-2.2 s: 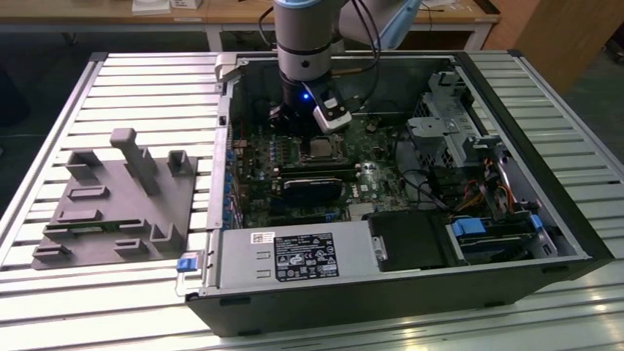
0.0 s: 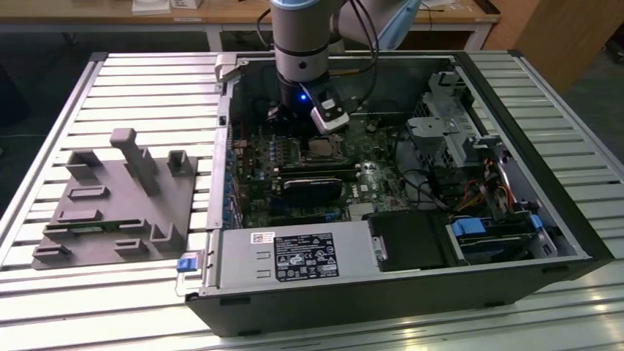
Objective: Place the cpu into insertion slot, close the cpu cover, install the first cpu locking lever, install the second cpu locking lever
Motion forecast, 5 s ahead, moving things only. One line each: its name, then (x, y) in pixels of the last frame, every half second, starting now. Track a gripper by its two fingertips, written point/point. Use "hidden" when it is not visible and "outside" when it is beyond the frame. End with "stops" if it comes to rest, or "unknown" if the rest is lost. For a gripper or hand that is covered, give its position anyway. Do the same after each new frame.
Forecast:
gripper: (306, 152)/(306, 152) (306, 152)/(306, 152) (307, 152)/(307, 152) (309, 152)/(308, 152) (310, 152)/(309, 152) (310, 152)/(309, 152) (310, 150)/(309, 150) (310, 147)/(310, 147) (310, 143)/(310, 143) stops

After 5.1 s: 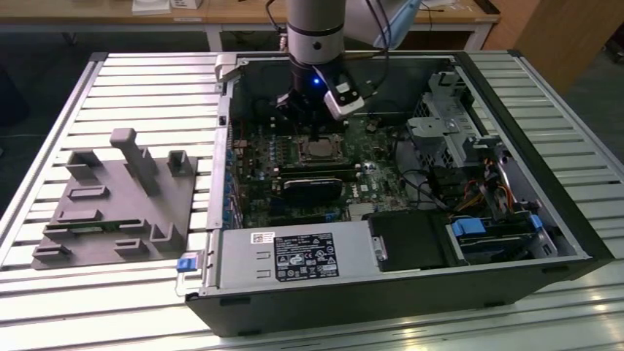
gripper: (316, 142)/(315, 142) (322, 142)/(322, 142) (323, 140)/(323, 140) (324, 137)/(323, 137) (324, 137)/(323, 137) (324, 137)/(323, 137) (324, 137)/(323, 137) (324, 135)/(324, 135) stops

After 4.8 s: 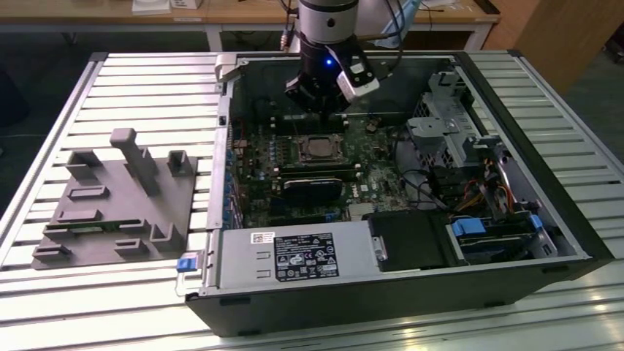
gripper: (324, 131)/(324, 131) (324, 131)/(323, 131) (319, 131)/(319, 131) (313, 131)/(313, 131) (306, 132)/(306, 132) (300, 132)/(299, 132) (294, 131)/(294, 131) (286, 128)/(285, 128) (283, 121)/(282, 121) stops

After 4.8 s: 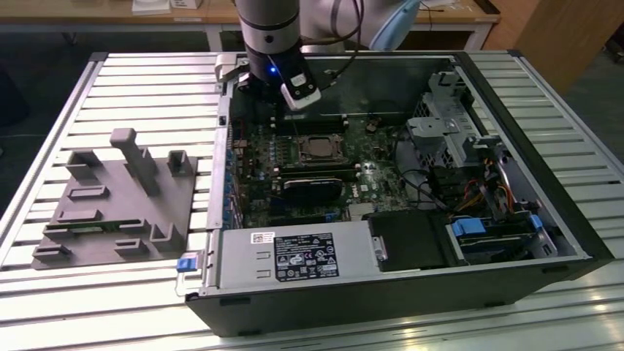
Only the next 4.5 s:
metal cpu locking lever: (295, 126) (296, 125) (297, 125) (304, 126) (315, 129) stops
gripper: (283, 117)/(282, 117) (286, 117)/(285, 117) (292, 117)/(291, 117) (298, 116)/(298, 116) (305, 116)/(305, 116) (311, 116)/(311, 116) (314, 116)/(314, 116) stops

